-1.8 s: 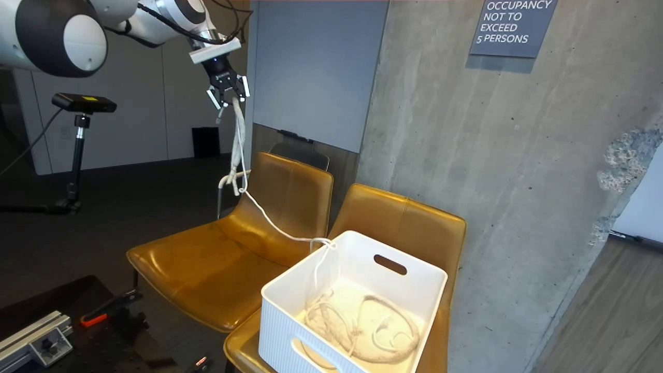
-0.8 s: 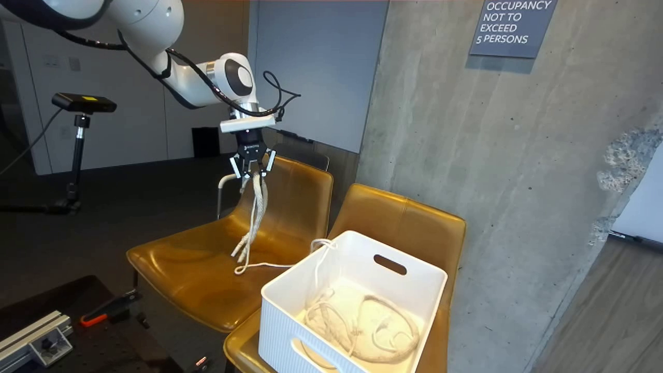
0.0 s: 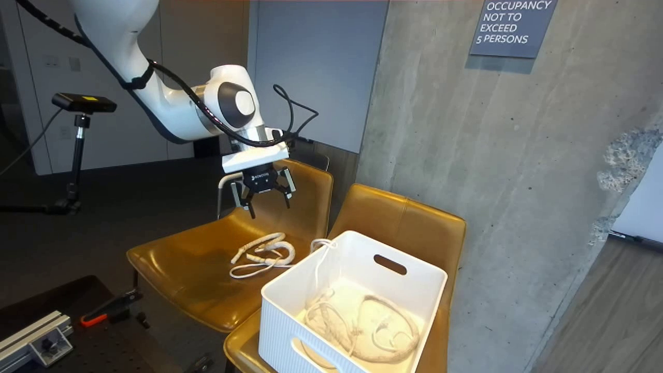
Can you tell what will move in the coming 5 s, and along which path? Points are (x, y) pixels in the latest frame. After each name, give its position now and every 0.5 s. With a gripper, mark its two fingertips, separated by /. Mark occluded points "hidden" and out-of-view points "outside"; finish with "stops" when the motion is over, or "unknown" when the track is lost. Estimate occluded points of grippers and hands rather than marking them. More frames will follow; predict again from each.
long thin white cord: (290, 263) (290, 263) (290, 263) (290, 263) (290, 263) (290, 263) (291, 257) (290, 215) (289, 173) (271, 164) (244, 211)
gripper: (287, 207)/(257, 216) (316, 210)/(284, 226) (318, 213)/(289, 229) (320, 223)/(293, 240) (322, 233)/(298, 250) (324, 241)/(313, 249) (324, 244)/(323, 245) (338, 208)/(337, 209) (322, 126)/(321, 127) (266, 101)/(265, 102) (250, 144)/(241, 150)

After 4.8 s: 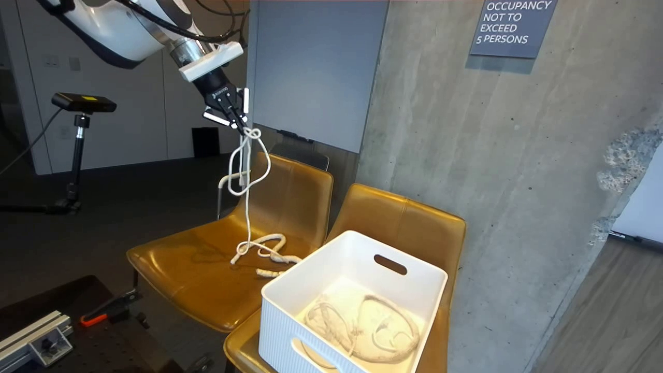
long thin white cord: (248, 181) (239, 255) stops
long thick white rope: (370, 332) (370, 332) (370, 332) (370, 332) (370, 332) (370, 332) (370, 332) (370, 332) (370, 331) (367, 323) (352, 295)
gripper: (250, 131)/(247, 133) (268, 152)/(248, 162) (327, 185)/(293, 202) (368, 235)/(331, 250) (379, 272)/(344, 284) (384, 303)/(350, 315) (380, 320)/(347, 331) (369, 334)/(354, 339) (359, 327)/(359, 327) (352, 272)/(352, 272) (341, 226)/(341, 226)

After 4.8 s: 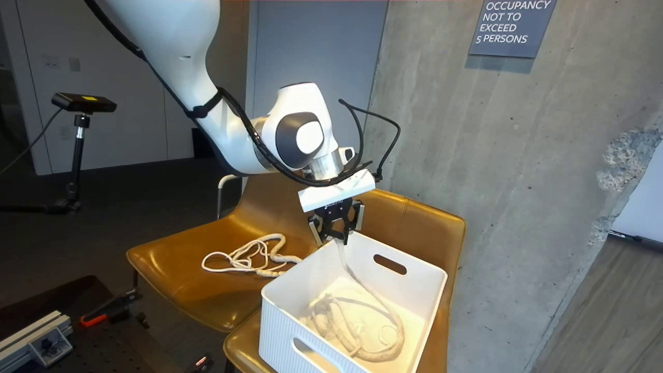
long thick white rope: (360, 312) (340, 268) (320, 197) (297, 168) (269, 182) (256, 198) (264, 218) (258, 229) (254, 238) (254, 243) (254, 243)
gripper: (347, 245)/(347, 245) (326, 173)/(326, 173) (305, 80)/(305, 80) (279, 40)/(279, 40) (269, 54)/(269, 54) (279, 82)/(279, 82) (293, 138)/(293, 138) (254, 183)/(254, 183) (244, 203)/(235, 206) (285, 205)/(259, 213) (323, 218)/(290, 231)

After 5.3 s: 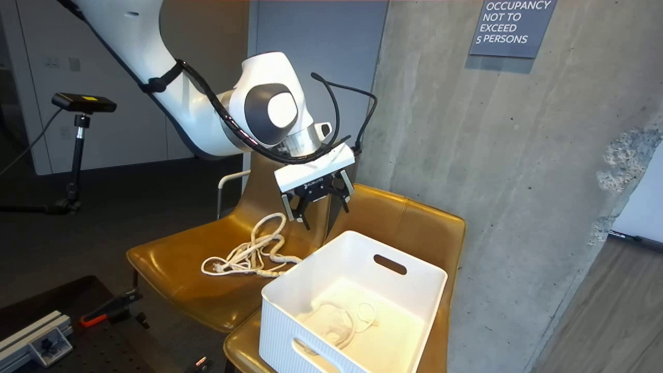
frayed thin white rope: (342, 323) (342, 323) (342, 323) (342, 323) (342, 323) (342, 323) (343, 324) (350, 326) (363, 330) (381, 326) (405, 289)
gripper: (346, 211)/(312, 227) (363, 217)/(330, 235) (382, 223)/(355, 244) (396, 262)/(368, 284) (383, 276)/(356, 294) (379, 301)/(351, 313) (393, 318)/(364, 330) (391, 325)/(373, 332) (394, 330)/(391, 331) (413, 318)/(410, 319) (431, 257)/(427, 259)

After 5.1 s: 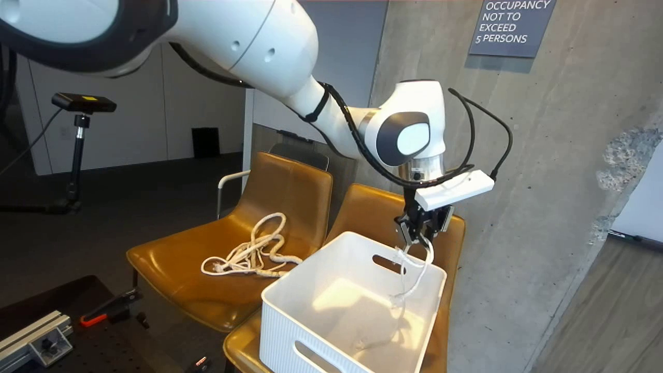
frayed thin white rope: (408, 284) (373, 250) (329, 210) (264, 175) (229, 171) (229, 191) (240, 224) (250, 255) stops
gripper: (429, 249)/(425, 251) (399, 213)/(396, 214) (344, 172)/(341, 174) (273, 127)/(270, 128) (231, 130)/(229, 131) (245, 148)/(242, 150) (258, 148)/(253, 150) (263, 153)/(243, 163) (265, 151)/(237, 164) stops

